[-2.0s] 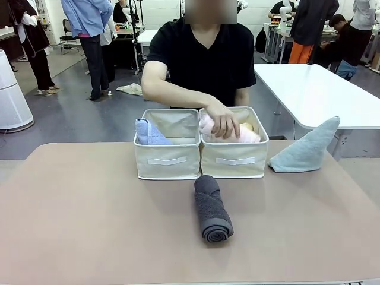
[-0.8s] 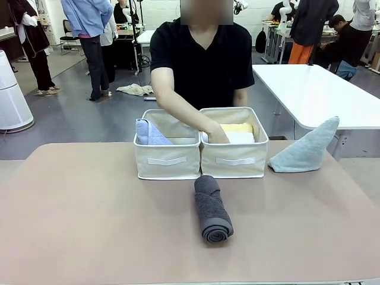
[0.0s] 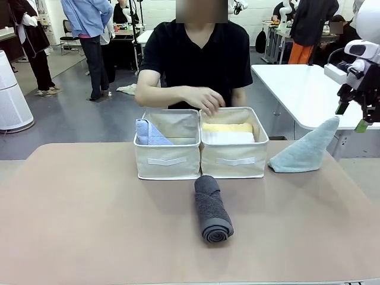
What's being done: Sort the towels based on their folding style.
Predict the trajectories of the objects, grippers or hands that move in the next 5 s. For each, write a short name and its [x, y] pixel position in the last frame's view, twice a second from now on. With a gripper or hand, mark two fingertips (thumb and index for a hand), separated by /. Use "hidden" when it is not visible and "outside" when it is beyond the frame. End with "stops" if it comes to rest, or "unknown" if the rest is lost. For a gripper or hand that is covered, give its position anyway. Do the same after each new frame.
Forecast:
dark gray rolled towel: [213, 210] [213, 210] [213, 210] [213, 210] [213, 210] [213, 210] [213, 210] [213, 210] [212, 210] [218, 203] [241, 165]
light teal triangular towel: [307, 151] [307, 151] [307, 151] [307, 151] [307, 151] [307, 151] [307, 151] [308, 151] [322, 143] [352, 112] [348, 107]
person's hand: [217, 106]/[225, 107] [161, 88]/[162, 97] [151, 88]/[152, 94] [151, 88]/[151, 95] [158, 86]/[158, 94] [171, 83]/[171, 89] [187, 89]/[186, 94] [209, 146]/[199, 159] [221, 192]/[199, 213] [228, 192]/[201, 219] [246, 152]/[232, 180]
robot's right gripper: [342, 115]/[359, 132] [342, 115]/[359, 132] [331, 107]/[345, 121] [326, 111]/[338, 122] [326, 121]/[338, 131] [325, 129]/[337, 139] [325, 136]/[329, 139] [326, 137]/[327, 138] [339, 124]/[342, 127] outside [364, 74]/[368, 76]

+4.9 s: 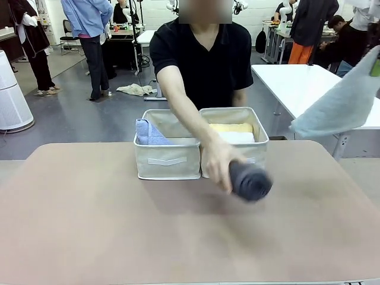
dark gray rolled towel: [242, 175] [241, 126] [234, 109] [231, 129] [232, 133] stops
light teal triangular towel: [344, 104] [365, 118] [372, 126] [360, 119] [354, 116] [333, 107] [275, 99] [224, 95] [217, 93] [200, 91] [175, 89]
person's hand: [247, 162]/[229, 192] [244, 116]/[244, 131] [238, 101]/[248, 108] [237, 123]/[247, 135] [227, 107]/[235, 112] outside outside outside outside outside outside
robot's right gripper: [373, 72]/[377, 75] outside outside outside outside [379, 80]/outside [285, 64]/[286, 68] [241, 67]/[241, 70] [241, 67]/[241, 70] [210, 65]/[209, 68] [191, 66]/[190, 68]

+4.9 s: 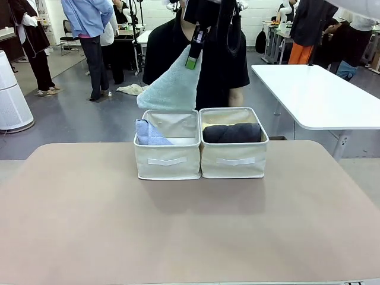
light teal triangular towel: [175, 87] [175, 95] [175, 105] [175, 115] [176, 124] [178, 133] [179, 138] [180, 141] stops
robot's right gripper: [192, 65]/[191, 68] [189, 73]/[188, 76] [189, 86]/[188, 88] [185, 95]/[185, 98] [184, 103]/[183, 105] [189, 116]/[188, 118] [191, 120]/[190, 123] [192, 127]/[191, 129] [193, 121]/[190, 131] stops

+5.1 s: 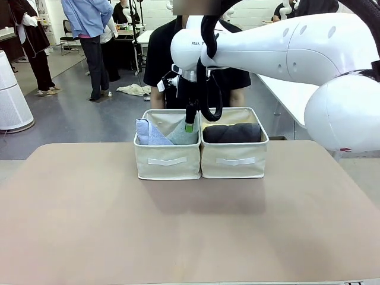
robot's right gripper: [192, 121]/[190, 131] [200, 93]/[197, 103] [241, 63]/[238, 73] [296, 68]/[291, 83] [311, 77]/[304, 90] [311, 72]/[305, 86] [311, 72]/[305, 86] [315, 70]/[308, 83] [358, 67]/[360, 64] [370, 68]/outside outside

